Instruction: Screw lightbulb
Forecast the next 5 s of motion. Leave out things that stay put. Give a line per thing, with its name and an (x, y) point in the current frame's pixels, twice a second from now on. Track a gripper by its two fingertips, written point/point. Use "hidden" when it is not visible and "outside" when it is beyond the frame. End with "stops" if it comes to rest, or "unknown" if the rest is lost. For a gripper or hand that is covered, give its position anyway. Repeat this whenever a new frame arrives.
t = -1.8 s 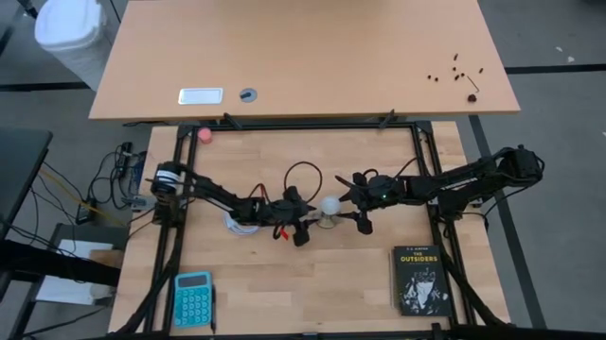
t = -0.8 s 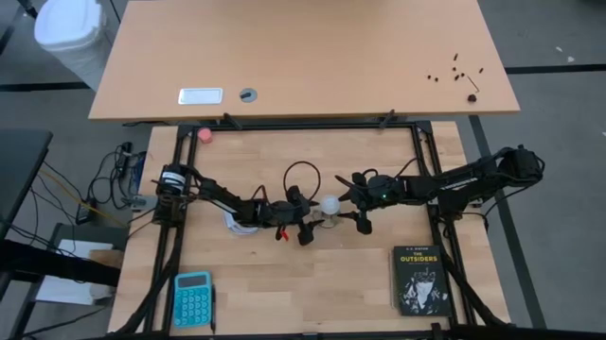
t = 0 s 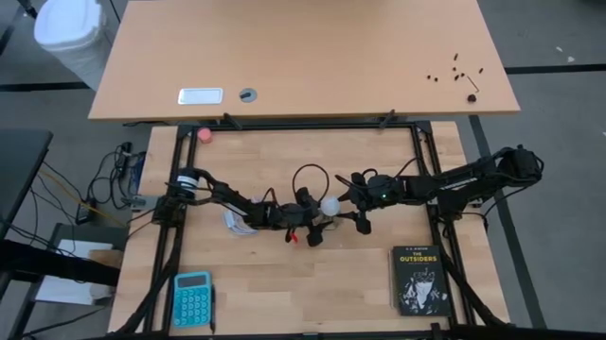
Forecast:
robot's right gripper: (337, 216)/(336, 202) (338, 216)/(337, 202) (343, 212)/(344, 198) (335, 217)/(336, 201) (325, 218)/(326, 199) (321, 216)/(322, 198) (321, 213)/(322, 199) (322, 212)/(323, 200) (322, 214)/(323, 201) (324, 211)/(328, 199) (325, 209)/(330, 197)

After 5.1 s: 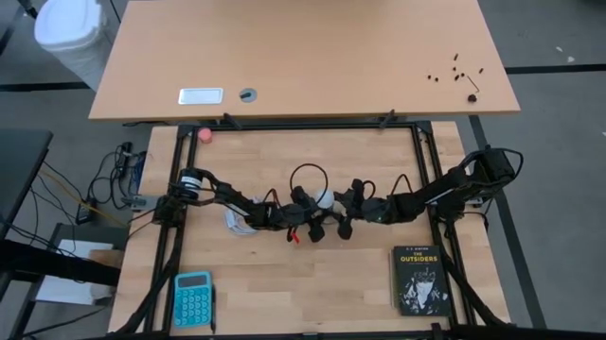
robot's right gripper: (325, 211)/(329, 198) (324, 221)/(324, 203) (326, 217)/(328, 199) (330, 216)/(333, 198) (331, 220)/(334, 203) (333, 224)/(336, 206) (333, 224)/(337, 206) (330, 220)/(333, 198) (326, 215)/(329, 193) (322, 214)/(325, 194) (322, 211)/(325, 196)

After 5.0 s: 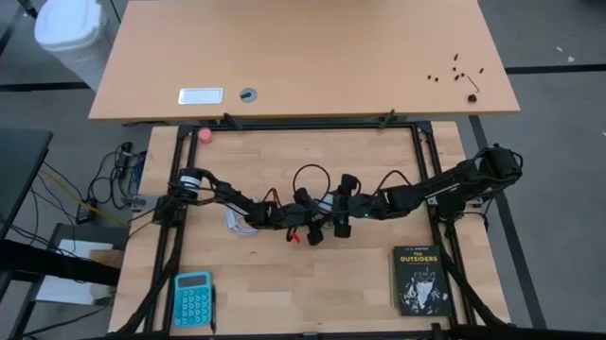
robot's right gripper: (322, 211)/(325, 196) (327, 213)/(329, 198) (326, 212)/(329, 199) (324, 210)/(329, 199) (326, 215)/(331, 202) (326, 213)/(331, 197) (324, 209)/(330, 193) (326, 214)/(333, 199) (335, 211)/(340, 194) (343, 218)/(348, 199) (343, 219)/(347, 201)

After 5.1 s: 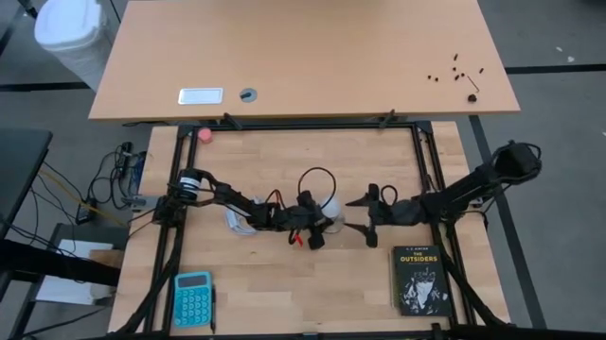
robot's right gripper: (344, 223)/(346, 204) (346, 220)/(343, 202) (344, 214)/(339, 197) (342, 223)/(336, 207) (340, 225)/(333, 208) (339, 224)/(333, 207) (339, 224)/(333, 207) (339, 224)/(333, 207) (339, 223)/(333, 207) (339, 225)/(333, 209) (341, 225)/(339, 208)

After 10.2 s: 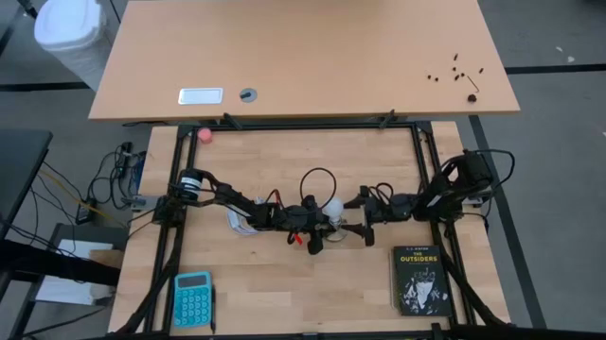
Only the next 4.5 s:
round lamp socket base: (334, 230) (334, 230) (333, 228) (333, 227) (332, 224) (329, 221) stops
robot's left gripper: (334, 219)/(336, 230) (334, 219)/(336, 230) (333, 217)/(336, 227) (333, 217)/(336, 227) (331, 212)/(335, 221) (328, 206)/(334, 215) stops
robot's right gripper: (339, 226)/(339, 207) (330, 225)/(327, 205) (328, 219)/(327, 207) (330, 217)/(330, 208) (327, 216)/(328, 207) (324, 212)/(327, 204) (324, 219)/(328, 206) (328, 220)/(332, 201) (328, 215)/(333, 196) (327, 212)/(330, 194)

